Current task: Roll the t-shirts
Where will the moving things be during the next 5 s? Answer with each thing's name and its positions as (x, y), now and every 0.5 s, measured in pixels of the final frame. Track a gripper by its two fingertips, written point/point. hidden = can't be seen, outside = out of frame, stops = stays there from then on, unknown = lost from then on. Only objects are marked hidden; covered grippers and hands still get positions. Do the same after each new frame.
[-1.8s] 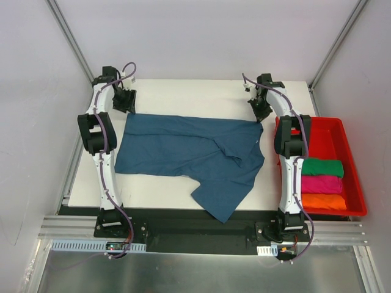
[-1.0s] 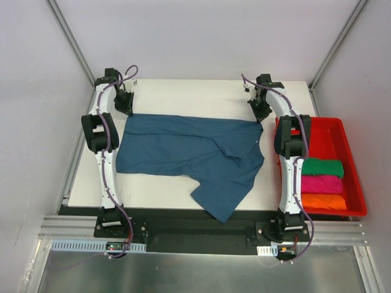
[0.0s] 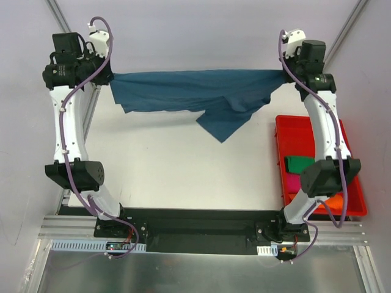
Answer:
blue t-shirt: (199, 95) (196, 109) (200, 161) (202, 189) (204, 167) (200, 146) (199, 137) (199, 137) (199, 137) (199, 137) (190, 145)
robot's left gripper: (112, 76)/(113, 76) (80, 94)/(80, 94) (61, 119)/(62, 119) (127, 148)/(128, 149) (127, 121)/(127, 121) (121, 103)/(129, 106) (115, 99)/(127, 103) (135, 127)/(140, 129) (143, 139)/(149, 142) (136, 149)/(137, 149) (112, 167)/(118, 171)
robot's right gripper: (288, 70)/(288, 70) (328, 75)/(328, 75) (339, 122)/(339, 122) (261, 135)/(261, 135) (249, 104)/(249, 104) (250, 100)/(258, 98) (251, 100)/(262, 97) (247, 128)/(255, 125) (238, 156)/(243, 151) (238, 156)/(243, 151) (238, 153)/(243, 148)

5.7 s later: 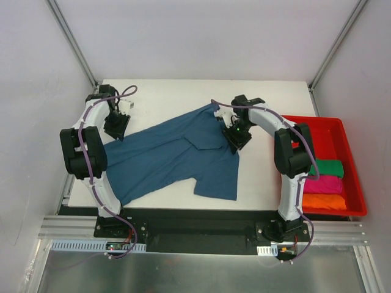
blue t-shirt: (178, 157) (178, 157) (178, 157) (178, 157) (180, 161) (183, 165) stops
robot's left gripper: (117, 138)/(122, 140) (117, 131)/(121, 132) (115, 123)/(121, 124) (114, 121)/(120, 123) (114, 125)/(119, 127) (113, 118)/(119, 120) (152, 125)/(159, 129) (192, 146)/(198, 147) (200, 158)/(207, 156) (203, 159)/(210, 155) (205, 159)/(211, 156)
robot's right gripper: (234, 153)/(239, 149) (240, 162)/(240, 162) (259, 189)/(259, 189) (229, 158)/(229, 157) (240, 174)/(240, 174) (240, 171)/(241, 170) (229, 125)/(234, 122) (240, 157)/(245, 157) (235, 154)/(240, 156) (231, 163)/(236, 165) (233, 160)/(235, 160)

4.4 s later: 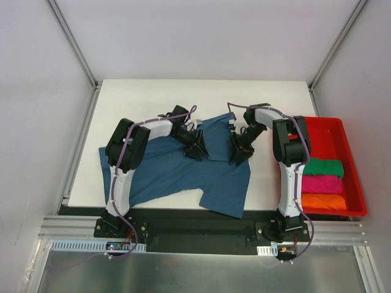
robot's left gripper: (203, 159)/(209, 156) (205, 159)/(211, 156) (205, 160)/(211, 156) (209, 157)/(214, 154) (214, 151)/(214, 151) (204, 153)/(207, 152) (195, 159)/(200, 165) (208, 144)/(214, 150) (207, 151)/(212, 154) (206, 154)/(213, 157) (209, 152)/(209, 152)
robot's right gripper: (231, 163)/(236, 165) (232, 160)/(235, 161) (227, 154)/(227, 154) (222, 146)/(222, 146) (223, 142)/(223, 142) (226, 141)/(226, 141) (229, 136)/(229, 136) stops

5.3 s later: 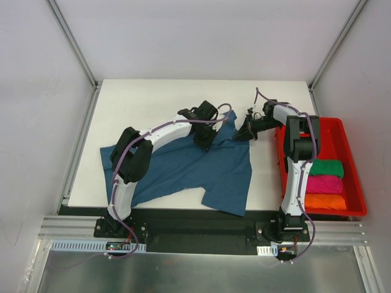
robot's left gripper: (208, 151)/(208, 151) (203, 160)/(203, 161) (195, 168)/(198, 170) (196, 147)/(200, 149) (179, 143)/(184, 143) (205, 162)/(210, 162) (209, 161)/(215, 160) (210, 159)/(210, 159) (204, 154)/(204, 154) (196, 159)/(201, 159) (157, 137)/(159, 138)
robot's right gripper: (233, 139)/(233, 139) (236, 144)/(236, 144) (238, 151)/(238, 151) (239, 158)/(239, 158) (231, 160)/(231, 160) (236, 154)/(236, 154) (237, 151)/(237, 151) (237, 151)/(237, 151) (235, 157)/(235, 157) (235, 159)/(238, 160) (240, 118)/(241, 118)

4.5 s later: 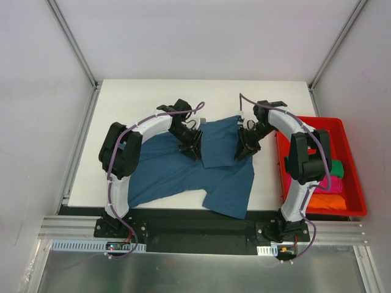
blue t-shirt: (186, 165) (187, 164) (188, 162) (187, 154) (185, 143) stops
robot's left gripper: (196, 159)/(201, 159) (157, 137)/(158, 138) (134, 149)/(135, 149) (136, 126)/(136, 126) (132, 100)/(141, 102) (97, 110)/(104, 110) (109, 117)/(113, 117) (111, 123)/(116, 123) (110, 119)/(115, 118) (112, 123)/(116, 123) (113, 125)/(116, 124)
robot's right gripper: (235, 159)/(238, 160) (240, 118)/(241, 118) (236, 123)/(237, 122) (246, 117)/(246, 117) (259, 116)/(260, 115) (234, 121)/(236, 119) (237, 132)/(238, 131) stops

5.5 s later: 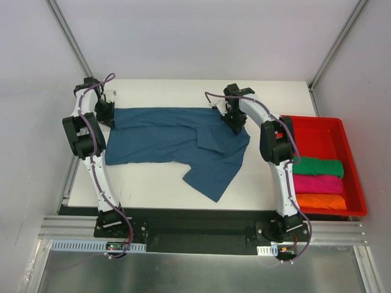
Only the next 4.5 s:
blue t-shirt: (185, 144) (187, 146) (188, 146) (191, 144) (197, 137) (203, 132) stops
robot's left gripper: (114, 128)/(114, 128) (109, 133)/(113, 133) (114, 112)/(114, 112) (123, 119)/(124, 119) (134, 106)/(136, 107) (125, 82)/(136, 86) (128, 131)/(137, 131) (124, 136)/(133, 136) (121, 136)/(131, 135) (120, 137)/(129, 136)
robot's right gripper: (237, 134)/(238, 133) (239, 133)/(240, 133) (241, 118)/(241, 118) (244, 112)/(244, 112) (254, 103)/(254, 103) (256, 94)/(267, 84) (226, 133)/(229, 124) (216, 136)/(219, 128) (218, 136)/(220, 130) (217, 133)/(217, 133)

